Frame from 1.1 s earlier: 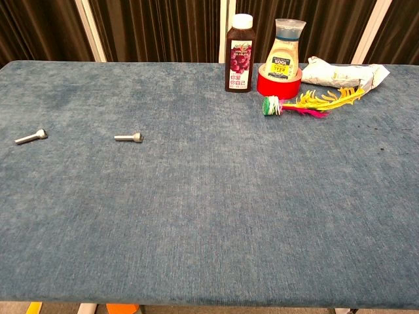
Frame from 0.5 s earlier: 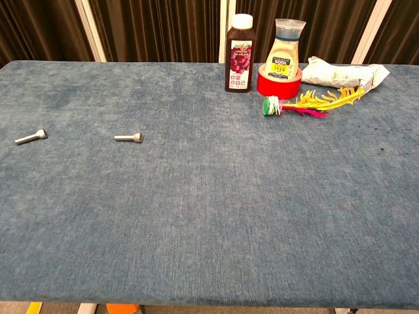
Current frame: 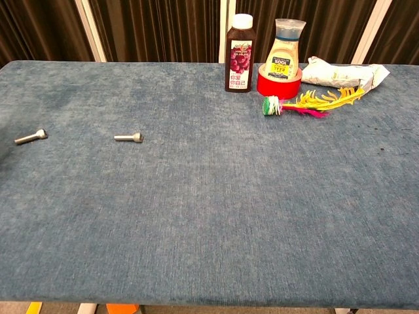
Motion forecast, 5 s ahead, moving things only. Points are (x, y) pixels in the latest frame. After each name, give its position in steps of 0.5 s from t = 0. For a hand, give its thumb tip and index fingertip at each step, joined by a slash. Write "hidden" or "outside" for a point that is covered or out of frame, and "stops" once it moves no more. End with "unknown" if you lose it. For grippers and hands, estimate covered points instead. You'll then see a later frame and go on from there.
silver metal bolt: (32, 137) (32, 137) (32, 137) (32, 137) (27, 134) (34, 132) (38, 133) stops
left robot hand: outside (21, 137)/(26, 120) (22, 144)/(22, 132) (27, 145)/(25, 136) (19, 137)/(18, 129) (25, 133)/(27, 125) (31, 131)/(36, 123) (34, 127)/(42, 122) (28, 123)/(43, 113) (72, 121)/(82, 102) (105, 140)/(112, 124)

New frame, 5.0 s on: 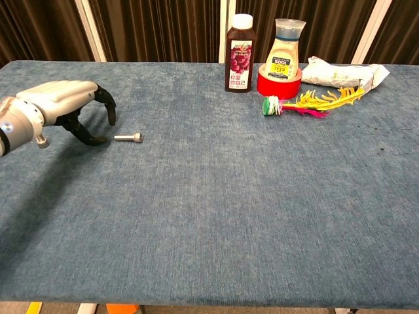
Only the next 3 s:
silver metal bolt: (130, 138) (130, 138) (130, 137) (120, 134) (108, 132) (105, 131) (106, 130)
left robot hand: (105, 140)/(112, 124) (115, 143)/(119, 133) (116, 141)/(118, 133) (106, 132)/(109, 126) (95, 126)/(99, 120) (94, 125)/(99, 118) (96, 121)/(106, 112)

